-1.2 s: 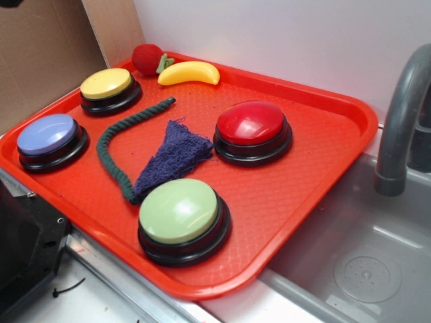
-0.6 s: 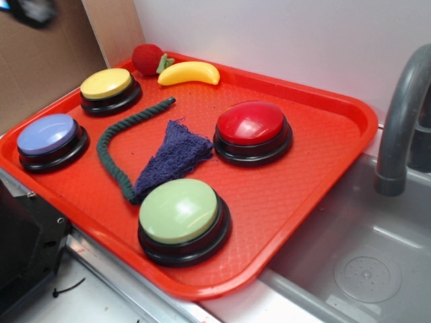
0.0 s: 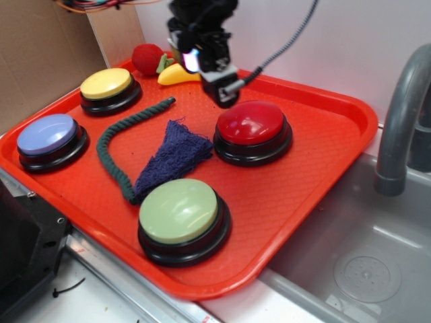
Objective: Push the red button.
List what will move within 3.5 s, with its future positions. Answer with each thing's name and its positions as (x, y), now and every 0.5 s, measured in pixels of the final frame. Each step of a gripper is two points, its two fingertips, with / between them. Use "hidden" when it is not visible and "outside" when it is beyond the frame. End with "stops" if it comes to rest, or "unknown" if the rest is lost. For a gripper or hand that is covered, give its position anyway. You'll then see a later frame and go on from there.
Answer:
robot's right gripper: (202, 74)/(229, 99) (223, 93)/(251, 118) (242, 101)/(268, 129) (247, 102)/(273, 131) (212, 75)/(236, 102) (197, 55)/(223, 81) (178, 37)/(205, 62) (166, 32)/(194, 56)

